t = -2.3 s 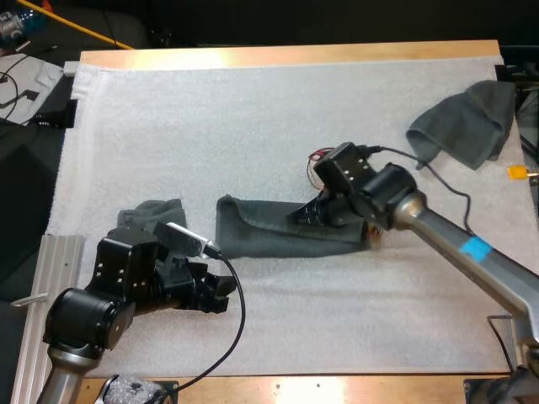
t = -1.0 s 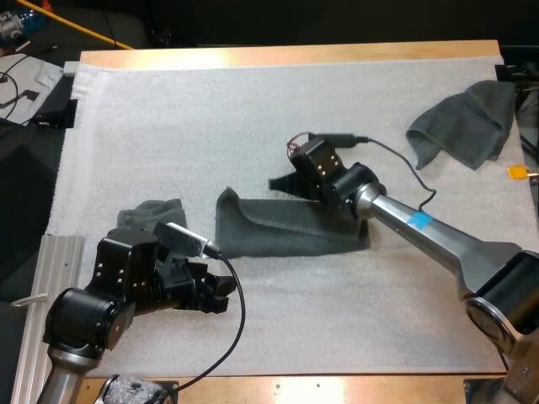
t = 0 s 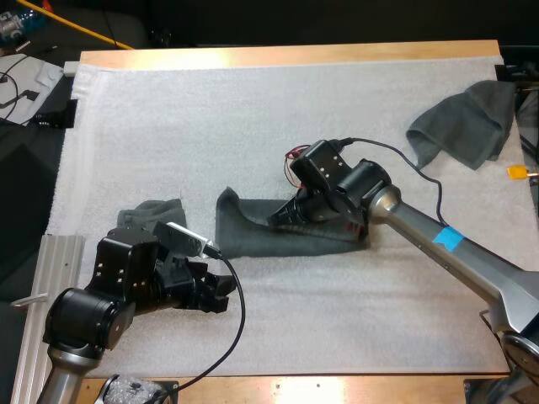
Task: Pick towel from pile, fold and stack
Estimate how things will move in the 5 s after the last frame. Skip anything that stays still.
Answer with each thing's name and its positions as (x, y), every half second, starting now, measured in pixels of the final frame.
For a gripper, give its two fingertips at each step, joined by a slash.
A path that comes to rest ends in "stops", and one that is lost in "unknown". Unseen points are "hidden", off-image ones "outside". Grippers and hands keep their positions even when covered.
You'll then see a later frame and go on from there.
right gripper: (268, 219)/(270, 225) (262, 214)/(264, 220) (255, 209)/(257, 215) (250, 199)/(252, 206) (249, 174)/(250, 183) (253, 201)/(256, 208) (267, 238)/(270, 246) (262, 237)/(265, 244) (261, 207)/(263, 215) (261, 170)/(262, 178) (273, 201)/(275, 209)

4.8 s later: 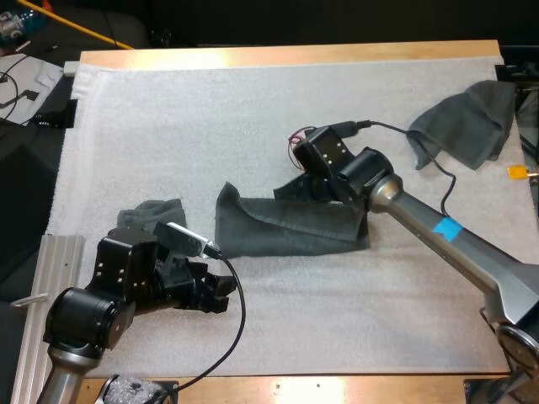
right gripper: (274, 190)/(275, 198) (272, 214)/(275, 222) (270, 238)/(274, 246) (265, 229)/(268, 237) (258, 213)/(260, 221) (249, 175)/(251, 184) (256, 199)/(259, 207) (248, 221)/(251, 227) (252, 193)/(254, 200) (266, 170)/(268, 178) (283, 195)/(287, 203)

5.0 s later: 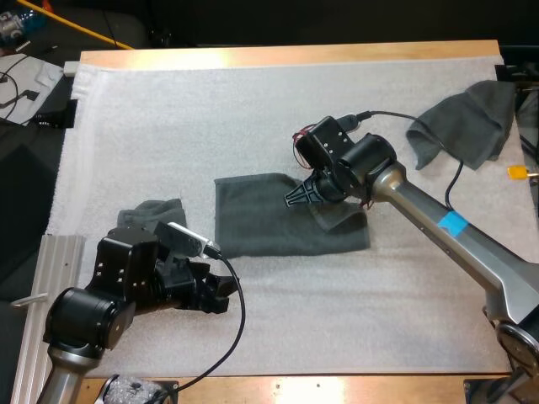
right gripper: (285, 197)/(288, 205) (289, 226)/(292, 234) (285, 231)/(289, 238) (292, 207)/(294, 214) (301, 176)/(302, 182) (315, 164)/(316, 173) (307, 199)/(309, 207) (300, 212)/(303, 220) (296, 214)/(298, 222) (311, 179)/(313, 187) (327, 153)/(327, 161)

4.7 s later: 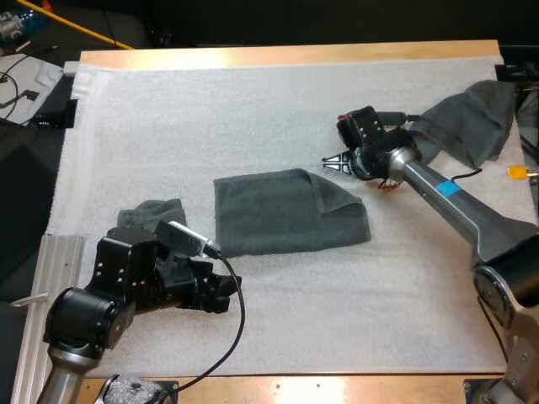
left gripper: (241, 282)/(229, 304) (242, 281)/(229, 304) (244, 270)/(232, 295) stops
right gripper: (323, 159)/(323, 167) (329, 148)/(330, 157) (331, 190)/(334, 199) (319, 202)/(322, 211) (308, 213)/(310, 223) (308, 203)/(310, 212) (315, 178)/(316, 187) (323, 153)/(323, 162) (302, 182)/(304, 192) (293, 195)/(295, 205) (294, 188)/(296, 197)

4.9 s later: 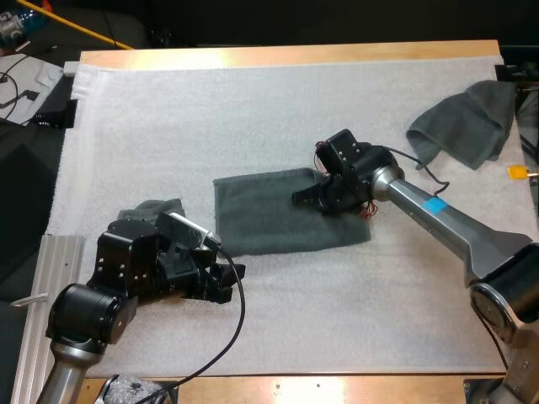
right gripper: (292, 194)/(294, 204) (303, 163)/(303, 171) (302, 162)/(302, 170) (294, 182)/(296, 191) (289, 191)/(291, 200) (293, 172)/(294, 180) (317, 134)/(315, 142) (325, 132)/(325, 142) (298, 194)/(301, 205) (301, 196)/(303, 206) (304, 191)/(306, 201)

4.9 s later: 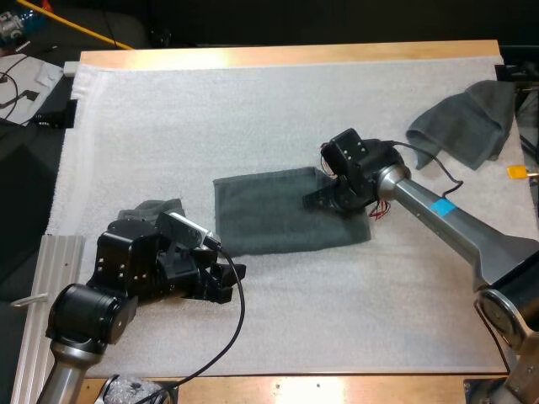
left gripper: (246, 270)/(232, 295) (246, 271)/(232, 295) (246, 271)/(232, 295) (246, 271)/(232, 295) (246, 271)/(232, 295) (246, 272)/(232, 295) (246, 273)/(232, 296) (247, 272)/(232, 295) (247, 261)/(234, 284) stops
right gripper: (303, 197)/(306, 207) (306, 169)/(307, 178) (307, 151)/(306, 160) (299, 174)/(300, 183) (291, 197)/(294, 207) (306, 176)/(307, 186) (326, 144)/(326, 154) (348, 152)/(349, 162) (398, 164)/(404, 176) (411, 179)/(408, 193) (390, 187)/(382, 202)

